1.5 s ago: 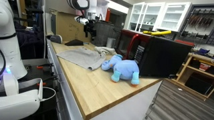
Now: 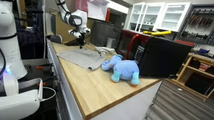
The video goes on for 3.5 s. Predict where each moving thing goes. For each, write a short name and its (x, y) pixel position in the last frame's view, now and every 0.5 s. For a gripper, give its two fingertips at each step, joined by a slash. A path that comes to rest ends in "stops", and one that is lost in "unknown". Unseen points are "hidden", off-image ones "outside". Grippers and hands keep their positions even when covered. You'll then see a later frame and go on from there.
gripper: (81, 48)/(81, 48) (80, 49)/(80, 49) (76, 48)/(76, 48) (73, 46)/(72, 45) (84, 39)/(80, 36) (91, 32)/(85, 29) (88, 22)/(81, 19) (88, 17)/(81, 15)

